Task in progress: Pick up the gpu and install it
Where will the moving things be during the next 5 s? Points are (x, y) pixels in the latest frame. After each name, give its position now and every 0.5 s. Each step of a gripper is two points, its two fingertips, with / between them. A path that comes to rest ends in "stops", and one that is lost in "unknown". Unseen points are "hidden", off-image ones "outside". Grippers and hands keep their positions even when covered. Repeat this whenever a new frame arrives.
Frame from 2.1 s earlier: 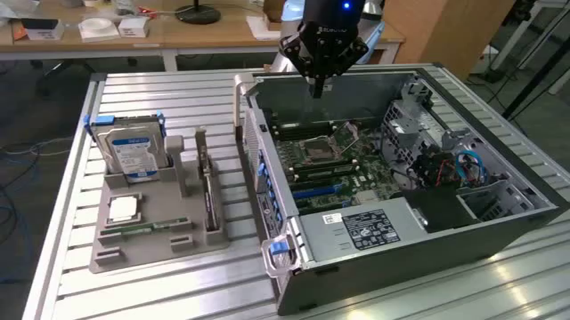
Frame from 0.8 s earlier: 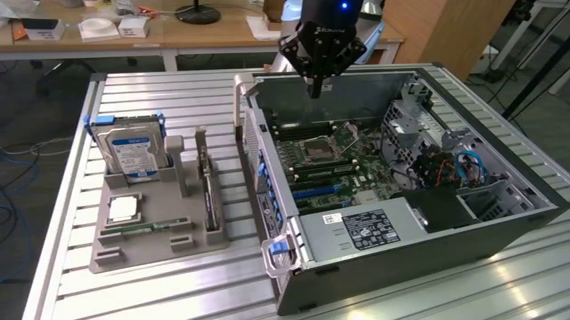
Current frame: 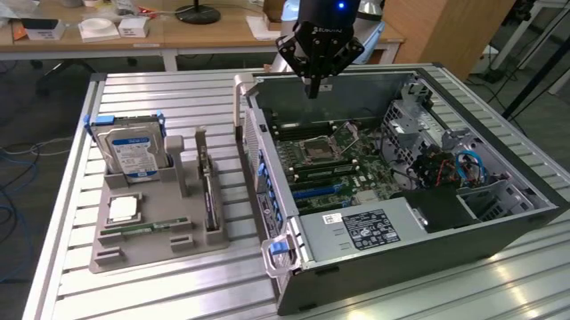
gripper: (310, 96)/(310, 96) (309, 96)/(308, 96) (306, 96)/(306, 96) (304, 97)/(304, 97) (301, 97)/(301, 97) (298, 97)/(298, 97) (296, 97)/(295, 97) (293, 98)/(293, 98) (290, 98)/(290, 98) (288, 98)/(288, 98) (286, 98)/(285, 98)

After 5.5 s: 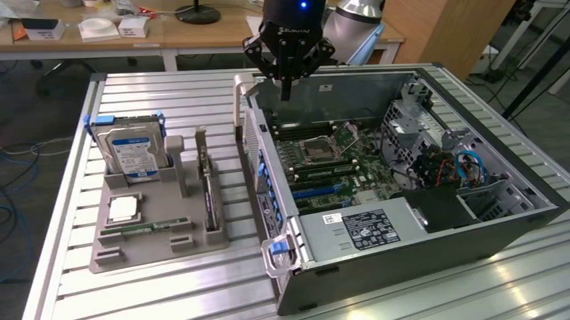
gripper: (283, 98)/(283, 98) (281, 99)/(280, 99) (278, 99)/(277, 99) (275, 99)/(274, 99) (272, 99)/(271, 99) (268, 100)/(268, 100) (266, 100)/(265, 100) (263, 100)/(262, 100) (259, 100)/(259, 100) (256, 101)/(256, 101) (254, 101)/(253, 101)

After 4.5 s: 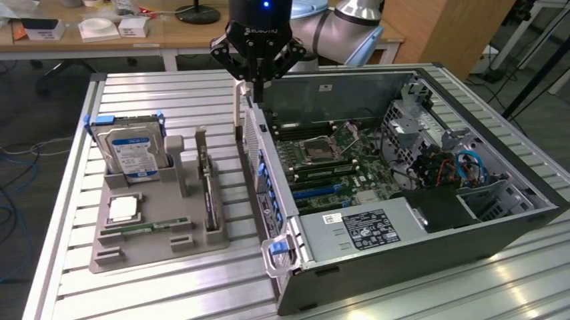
gripper: (256, 101)/(256, 101) (254, 101)/(253, 101) (251, 101)/(250, 101) (247, 102)/(247, 102) (244, 102)/(243, 102) (240, 102)/(239, 102) (235, 103)/(235, 103) (230, 103)/(230, 103) (224, 103)/(224, 104) (219, 104)/(218, 104) (212, 104)/(212, 104)

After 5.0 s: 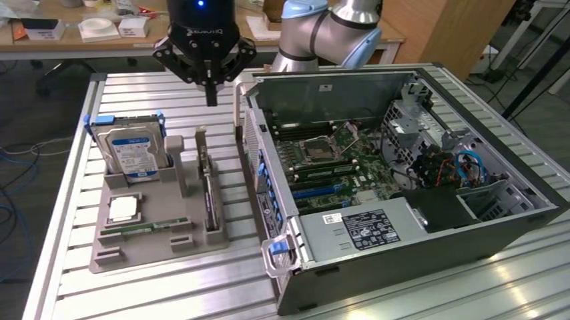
gripper: (212, 104)/(212, 104) (203, 105)/(203, 105) (198, 106)/(198, 106) (198, 106)/(197, 106) (198, 106)/(197, 106) (198, 106)/(197, 106) (198, 106)/(197, 106) (200, 106)/(195, 106) (208, 105)/(186, 106) stops

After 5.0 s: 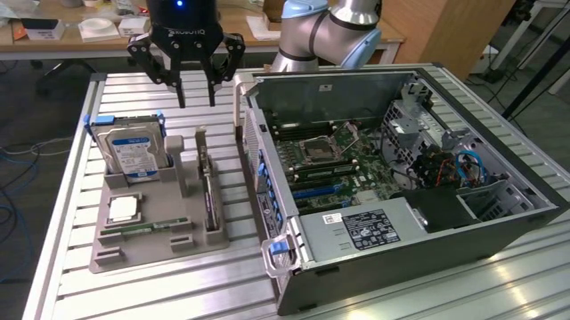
gripper: (210, 105)/(184, 106) (211, 105)/(184, 106) (211, 107)/(184, 108) (211, 108)/(185, 109) (211, 110)/(185, 111) (211, 111)/(185, 112) (211, 113)/(185, 114) (211, 114)/(186, 115) stops

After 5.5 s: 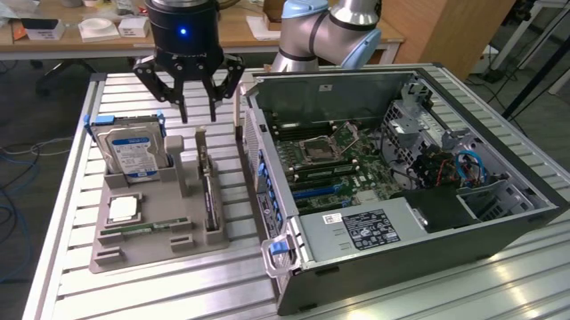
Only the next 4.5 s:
gripper: (212, 120)/(186, 121) (212, 121)/(187, 122) (212, 122)/(186, 123) (212, 122)/(186, 123) (212, 125)/(187, 126) (212, 130)/(188, 131) (213, 136)/(188, 138) (214, 143)/(189, 144) (215, 150)/(190, 152) (214, 155)/(190, 157)

